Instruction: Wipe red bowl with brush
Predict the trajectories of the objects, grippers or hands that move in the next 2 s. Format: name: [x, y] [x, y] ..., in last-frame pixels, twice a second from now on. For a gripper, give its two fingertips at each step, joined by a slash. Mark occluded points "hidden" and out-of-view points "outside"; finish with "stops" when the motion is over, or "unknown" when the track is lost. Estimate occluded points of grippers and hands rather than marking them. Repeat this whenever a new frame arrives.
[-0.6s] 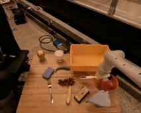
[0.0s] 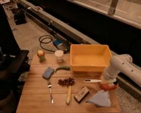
white dish brush: [101, 81] [101, 77] [96, 80] [96, 80] [95, 79]
robot gripper: [103, 83]/[102, 80] [103, 78]/[102, 76] [99, 82]/[98, 79] [98, 82]/[97, 79] [97, 81]/[97, 78]

